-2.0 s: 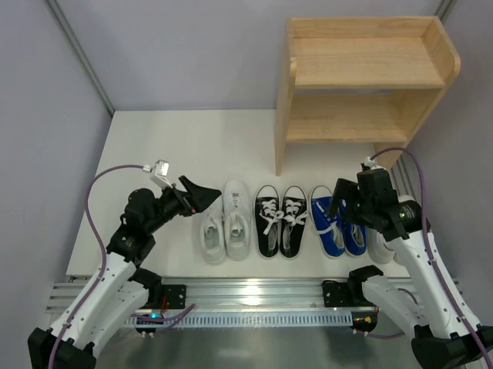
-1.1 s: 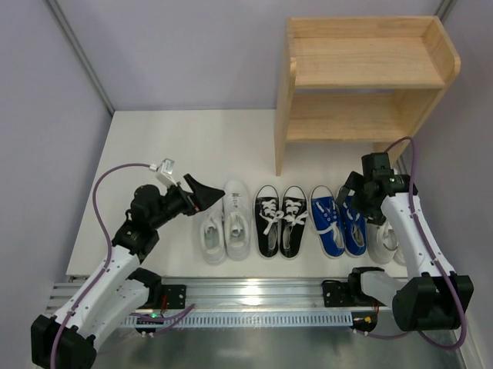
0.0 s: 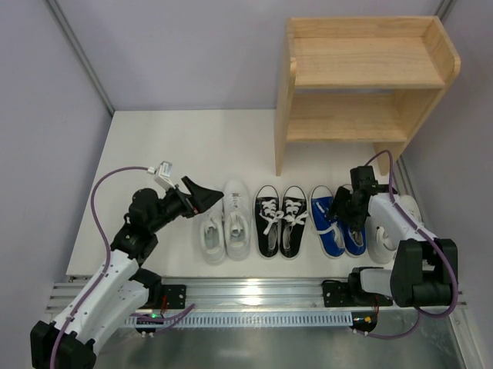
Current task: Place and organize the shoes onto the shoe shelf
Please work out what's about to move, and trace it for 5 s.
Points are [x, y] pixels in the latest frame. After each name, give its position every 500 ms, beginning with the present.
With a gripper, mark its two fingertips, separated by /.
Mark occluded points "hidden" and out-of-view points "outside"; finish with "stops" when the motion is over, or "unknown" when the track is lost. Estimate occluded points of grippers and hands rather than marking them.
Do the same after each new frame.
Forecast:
blue sneaker: [327, 221] [324, 219] [334, 203] [333, 180] [329, 156] [319, 135] [312, 111] [298, 101] [297, 101] [295, 106] [294, 109]
blue sneaker: [352, 221] [349, 222] [362, 210] [361, 187] [356, 162] [346, 136] [337, 111] [322, 102] [320, 103] [320, 108] [320, 111]
robot's left gripper: [208, 198]/[222, 193] [207, 199]/[220, 194] [206, 198]/[219, 194] [206, 198]/[219, 194] [204, 199]/[218, 195] [202, 201]/[217, 196] [200, 203]/[215, 198] [197, 205]/[212, 200] stops
robot's right gripper: [327, 221]/[343, 229] [336, 225]/[337, 226] [347, 206]/[349, 207] [355, 190]/[356, 191] [348, 161]/[349, 162] [335, 138]/[337, 138] [328, 110]/[329, 110] [311, 101]/[313, 101] [309, 102]/[311, 102] [309, 106]/[311, 106] [302, 111]/[313, 113]

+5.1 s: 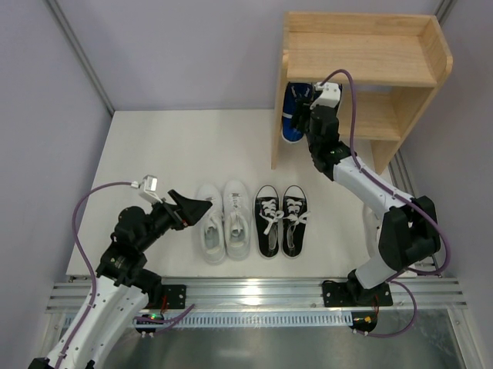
robot's right gripper: [296, 111]/[316, 114] [300, 113]/[324, 116] [295, 108]/[320, 111] [303, 92]/[323, 97] [326, 115]/[340, 120] [354, 130]/[354, 131] [335, 123]/[336, 123] [331, 122]/[331, 122] [363, 139]/[364, 140] [396, 133]/[396, 133] [396, 132]/[396, 132]

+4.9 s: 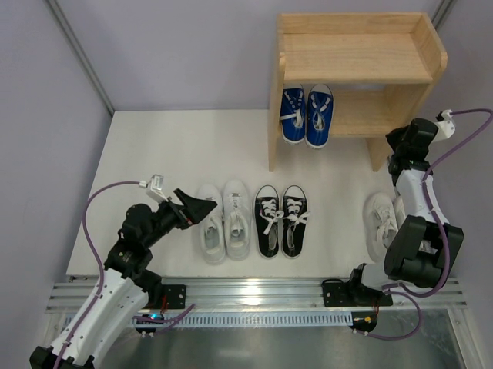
off-white canvas sneaker: [381, 228] [381, 228] [381, 228] [381, 228] [373, 226] [352, 220] [327, 217] [323, 218] stops
off-white canvas sneaker: [407, 230] [407, 230] [407, 230] [407, 230] [401, 228] [380, 223] [353, 216] [348, 221] stops
robot's left gripper: [202, 208]/[215, 202] [204, 209]/[216, 204] [212, 210]/[224, 202] [212, 207]/[222, 200] [211, 208]/[221, 202] [209, 212]/[219, 206] stops
robot's right gripper: [396, 132]/[396, 132] [396, 154]/[414, 177] [386, 211]/[407, 230] [399, 221]/[416, 245] [388, 221]/[400, 238] [369, 221]/[369, 222] [342, 216]/[343, 216] [339, 221]/[340, 222] [328, 221]/[350, 234] [328, 211]/[350, 225] [321, 226]/[334, 233]

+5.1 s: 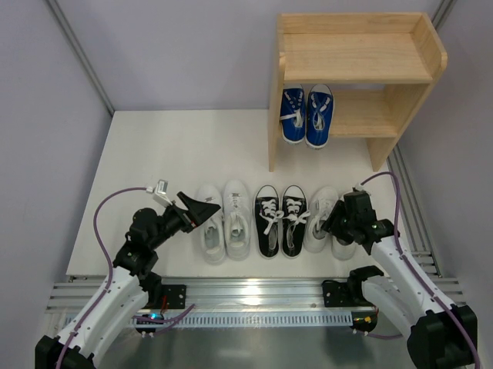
off-white canvas sneaker: [320, 219] [321, 220] [334, 199] [352, 162] [347, 130] [355, 114] [352, 108] stops
off-white canvas sneaker: [346, 224] [346, 224] [359, 208] [377, 169] [372, 135] [381, 119] [380, 112] stops
robot's right gripper: [322, 228]/[333, 233] [328, 231]/[330, 232] [345, 207]/[347, 208] [364, 173]/[367, 173] [360, 138]/[363, 138] [370, 120]/[372, 120] [366, 113]/[369, 113] [363, 99]/[384, 102] [381, 109]/[404, 116] [308, 186]/[319, 186] [271, 229]/[292, 226]

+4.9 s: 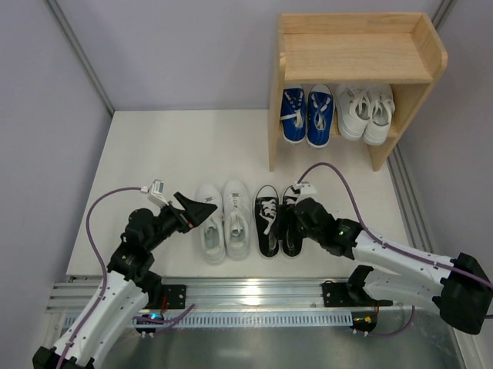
black sneaker: [267, 221] [267, 221] [273, 226] [298, 203] [329, 162] [356, 67] [374, 32] [375, 40] [382, 27] [398, 26] [398, 28]
black sneaker: [293, 221] [292, 221] [297, 223] [326, 199] [363, 156] [404, 61] [416, 29] [411, 40] [419, 27] [434, 26] [434, 29]
robot's right gripper: [272, 228]/[293, 225] [278, 232]/[283, 231] [286, 231]/[287, 231] [309, 220]/[310, 220] [357, 169]/[358, 169] [383, 82]/[385, 82] [402, 35]/[404, 34] [396, 43]/[397, 43] [417, 21]/[418, 21] [428, 24]/[429, 24] [419, 30]/[420, 30]

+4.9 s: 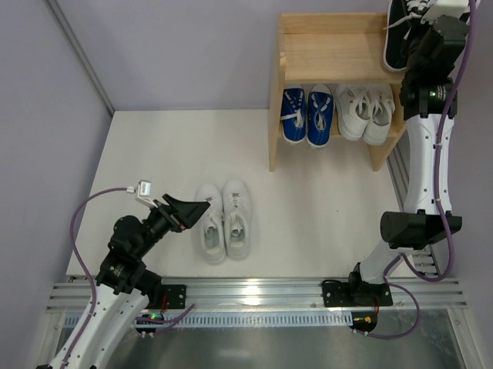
black sneaker: [400, 27] [388, 33] [383, 37] stops
black sneaker: [436, 28] [425, 34] [420, 37] stops
white leather sneaker: [210, 224] [210, 224] [210, 224] [210, 224] [210, 224] [210, 224] [210, 224] [210, 224] [210, 224] [216, 221] [230, 219]
white leather sneaker: [237, 220] [237, 220] [237, 220] [237, 220] [237, 220] [237, 220] [237, 220] [237, 220] [237, 220] [243, 219] [255, 214]
robot's left gripper: [196, 206]/[208, 202] [196, 206]/[207, 202] [195, 206]/[207, 203] [196, 206]/[207, 203] [192, 204]/[205, 201] [192, 204]/[211, 197] [220, 222]/[246, 223] [210, 226]/[236, 224] [220, 233]/[237, 232] [231, 233]/[232, 233] [250, 228]/[251, 228]
robot's right gripper: [422, 27]/[424, 27] [409, 35]/[410, 35] [406, 37]/[407, 37] [409, 10]/[443, 13] [320, 90]/[355, 81] [267, 204]/[291, 193] [280, 209]/[306, 205] [288, 216]/[312, 214] [288, 217]/[312, 216] [294, 219]/[318, 218] [313, 210]/[337, 211]

